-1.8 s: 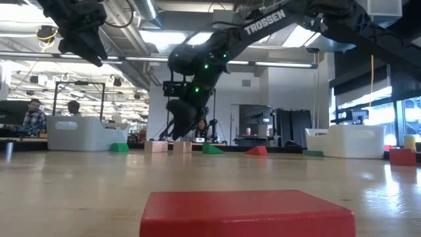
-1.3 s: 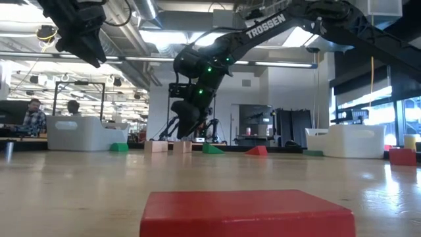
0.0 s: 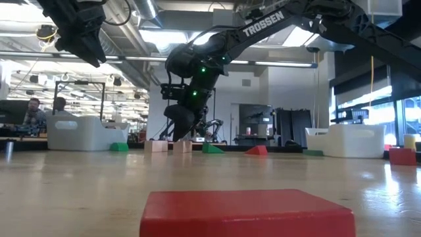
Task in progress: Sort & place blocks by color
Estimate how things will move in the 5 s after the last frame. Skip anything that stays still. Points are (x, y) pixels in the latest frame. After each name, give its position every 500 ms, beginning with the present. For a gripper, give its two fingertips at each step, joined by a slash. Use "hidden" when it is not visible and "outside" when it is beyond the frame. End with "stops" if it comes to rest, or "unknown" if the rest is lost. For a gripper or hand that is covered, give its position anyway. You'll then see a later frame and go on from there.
tan wooden block: (182, 147) (182, 147) (180, 147) (178, 147) (178, 147) (178, 147) (178, 147) (178, 147) (177, 147) (172, 145) (161, 124)
robot's right gripper: (174, 141)/(180, 138) (174, 141)/(180, 138) (174, 148)/(178, 147) (171, 154)/(171, 154) (165, 137)/(166, 137) (171, 131)/(173, 128) (174, 131)/(176, 130) (174, 142)/(175, 139) (175, 148)/(174, 145) (169, 144)/(169, 143) (160, 120)/(160, 119)

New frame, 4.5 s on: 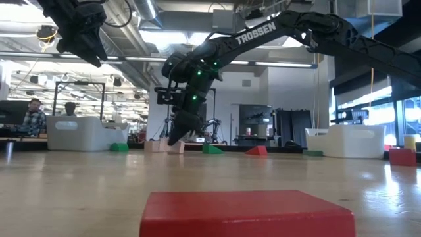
tan wooden block: (172, 145) (161, 124) (147, 96) (140, 79) (135, 74) (132, 68) (130, 66) stops
robot's left gripper: (101, 66)/(106, 60) (102, 65)/(106, 60) (106, 62)/(102, 61) (107, 62)/(103, 61) (116, 55)/(109, 55) (122, 51)/(116, 51) (125, 54)/(119, 55) (127, 57)/(123, 56) (126, 58)/(122, 57) stops
robot's right gripper: (169, 144)/(169, 143) (160, 120)/(160, 119) (148, 93)/(149, 92) (140, 75)/(141, 75) (135, 69)/(136, 68) (132, 63)/(133, 62) stops

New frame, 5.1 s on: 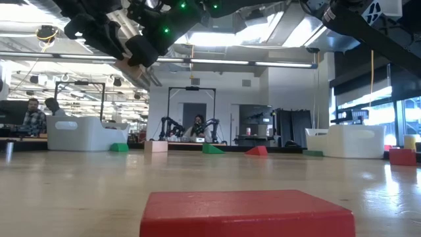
tan wooden block: (128, 67) (125, 69) (121, 73) (101, 84) (86, 98) (82, 110) (79, 117) (78, 117) (80, 118) hidden hidden
robot's left gripper: (126, 59)/(123, 60) (123, 62)/(120, 63) (121, 64)/(118, 66) (101, 74)/(103, 75) (81, 90)/(87, 91) (75, 111)/(81, 114) (76, 112)/(83, 115) (76, 111)/(82, 115) (79, 113)/(84, 116) (80, 116)/(85, 119) (105, 99)/(109, 97)
robot's right gripper: (130, 63)/(132, 61) (128, 62)/(129, 62) (127, 61)/(131, 58) (153, 55)/(158, 49) (170, 44)/(175, 41) (181, 59)/(184, 60) (181, 59)/(184, 61) (181, 59)/(183, 61) (181, 59)/(183, 61) (181, 59)/(184, 61) (183, 69)/(182, 69)

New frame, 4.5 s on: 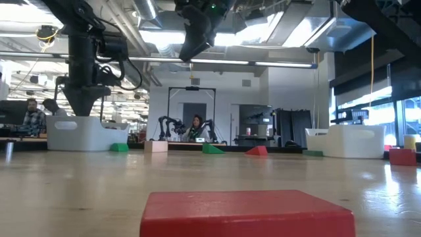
robot's left gripper: (80, 116)/(85, 119) (105, 99)/(109, 97) (101, 85)/(105, 82) stops
robot's right gripper: (181, 59)/(184, 61) (183, 69)/(182, 69) (184, 83)/(184, 80) (189, 86)/(190, 84) (192, 88)/(192, 86) (198, 98)/(196, 96) (209, 129)/(206, 127) (211, 137)/(207, 135) (209, 148)/(205, 146) (205, 144)/(202, 141) (208, 153)/(205, 150)

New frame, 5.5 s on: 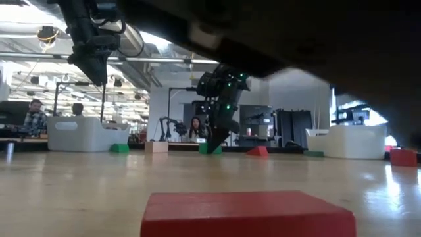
green wedge block: (210, 148) (213, 145) (238, 114) (271, 89) (314, 86) hidden hidden hidden hidden hidden hidden
robot's left gripper: (100, 85)/(105, 83) (100, 85)/(105, 83) (100, 85)/(105, 83) (111, 78)/(110, 73) stops
robot's right gripper: (208, 153)/(206, 151) (209, 148)/(209, 148) (230, 120)/(230, 121) (269, 91)/(269, 92) (306, 86)/(307, 85) (335, 121)/(337, 120) (341, 134)/(344, 133) (339, 135)/(345, 132) (309, 123)/(319, 124) (266, 101)/(271, 106) (259, 110)/(266, 113)

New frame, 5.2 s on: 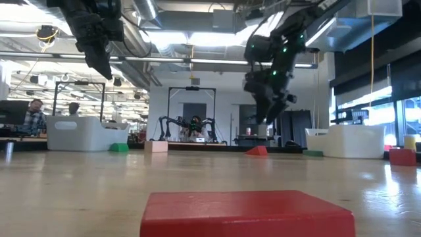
red wedge block: (257, 151) (257, 151) (257, 151) (257, 151) (256, 151) (244, 145) (209, 112) (186, 71) (175, 58) (171, 53) (171, 53)
robot's left gripper: (111, 78)/(110, 72) (111, 78)/(110, 72) (111, 78)/(110, 72) (111, 78)/(110, 72) (110, 78)/(110, 73) (110, 78)/(112, 72) (124, 69)/(128, 59) (147, 48)/(150, 35) (155, 50)/(159, 39) (165, 52)/(168, 40) (170, 55)/(172, 48)
robot's right gripper: (257, 124)/(266, 124) (248, 137)/(257, 136) (252, 141)/(261, 140) (253, 148)/(262, 147) (255, 159)/(263, 157) (249, 155)/(254, 153) (210, 118)/(213, 117) (182, 72)/(186, 71) (173, 60)/(178, 59) stops

